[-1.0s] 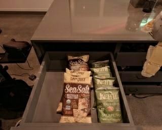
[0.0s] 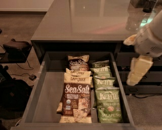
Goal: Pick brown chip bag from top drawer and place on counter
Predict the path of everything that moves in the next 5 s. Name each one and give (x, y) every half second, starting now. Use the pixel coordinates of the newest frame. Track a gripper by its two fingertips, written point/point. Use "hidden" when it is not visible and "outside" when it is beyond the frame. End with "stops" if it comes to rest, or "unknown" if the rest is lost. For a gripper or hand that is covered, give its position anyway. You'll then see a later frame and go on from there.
robot gripper with yellow fingers: (124, 43)/(130, 84) (107, 48)/(114, 89) (90, 53)/(98, 94) (76, 59)/(86, 99) (69, 68)/(80, 105) (71, 71)/(77, 106) (72, 73)/(76, 106) (73, 75)/(76, 105) (73, 76)/(76, 105) (76, 81)/(77, 99) (78, 86)/(78, 93)

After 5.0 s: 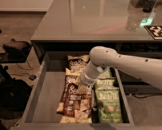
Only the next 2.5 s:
brown Sea Salt chip bag: (78, 102) (85, 95) (92, 89) (99, 79) (108, 60) (114, 47)
robot gripper with yellow fingers: (78, 86)/(78, 93) (87, 79)/(87, 85) (97, 72)/(97, 77) (107, 61)/(107, 65) (119, 40)/(119, 45) (127, 26)/(127, 31)

